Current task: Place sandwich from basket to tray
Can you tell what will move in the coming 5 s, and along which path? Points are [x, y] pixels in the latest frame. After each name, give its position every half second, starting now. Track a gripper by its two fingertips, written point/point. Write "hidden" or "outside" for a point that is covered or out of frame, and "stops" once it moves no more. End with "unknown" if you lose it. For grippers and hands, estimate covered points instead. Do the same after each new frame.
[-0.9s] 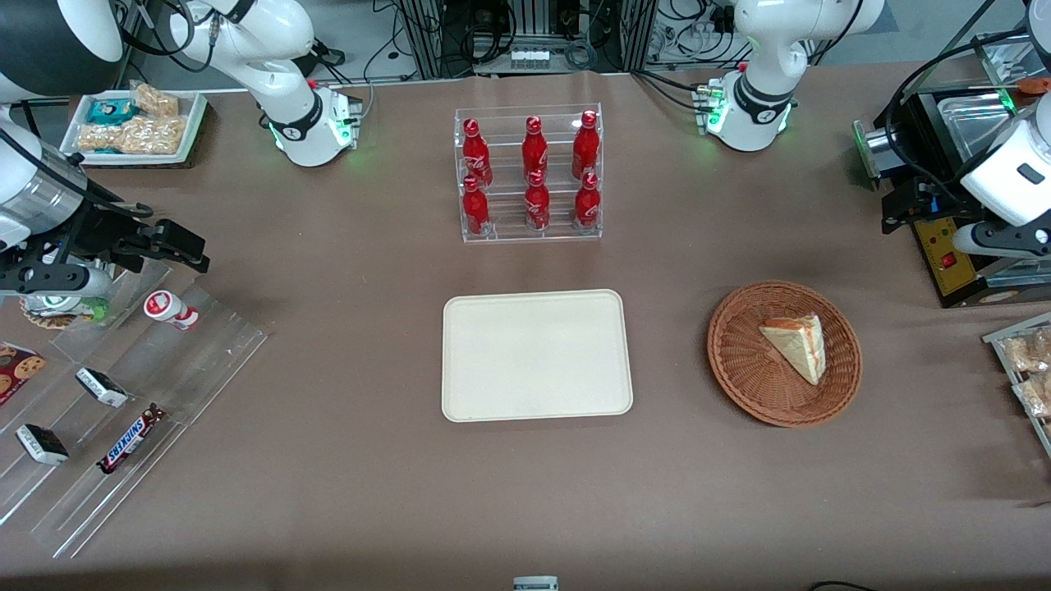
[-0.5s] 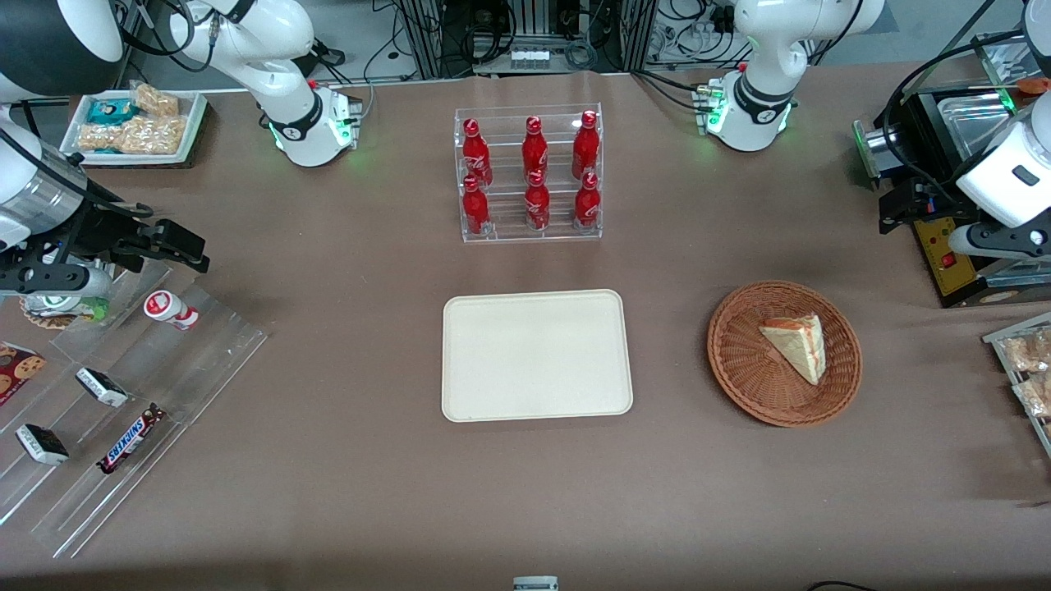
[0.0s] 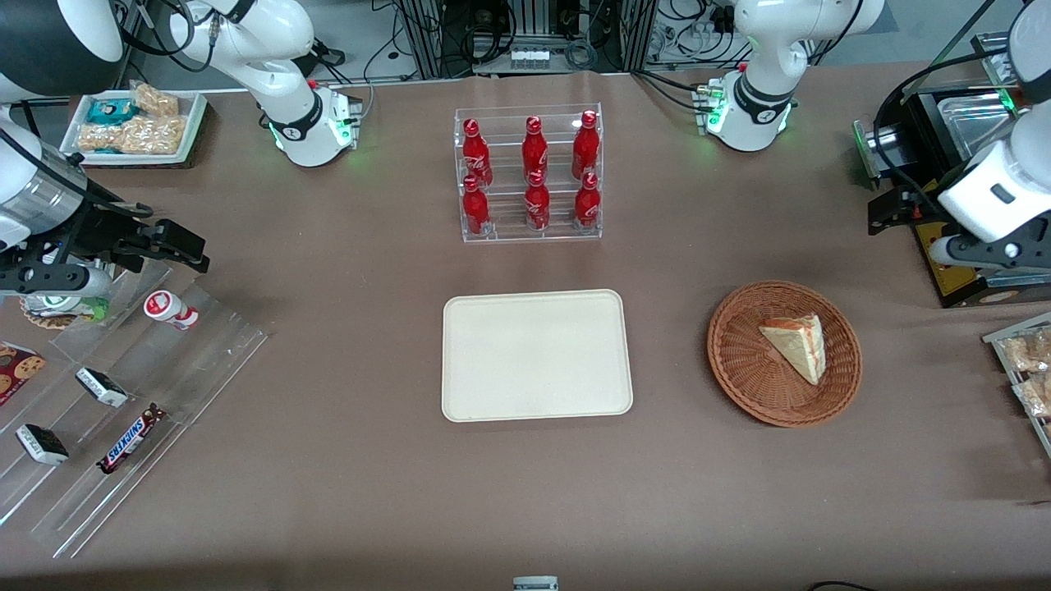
triangular sandwich: [798, 345] [798, 345] [798, 345] [798, 345] [798, 345] [788, 347] [694, 362] [599, 361] [544, 360] [532, 358] [530, 358]
gripper: [874, 229]/[941, 234] [827, 278]/[884, 282] [795, 309]/[843, 306] [798, 339]/[829, 311] [800, 345]/[819, 322] [800, 343]/[806, 336] [695, 353]/[704, 349] [579, 348]/[586, 347] [544, 346]/[550, 345] [527, 347]/[537, 345] [518, 347]/[560, 337]

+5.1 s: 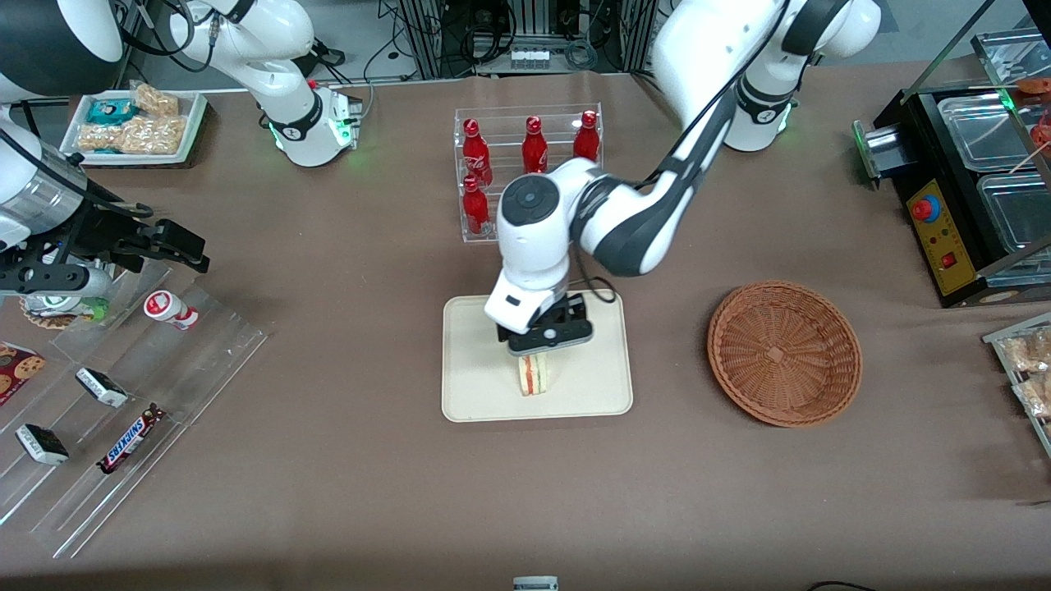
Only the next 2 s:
gripper: [522, 346]/[569, 336] [612, 343]/[663, 321] [746, 326]/[801, 309] [824, 267]/[886, 258] [884, 252]/[955, 253]

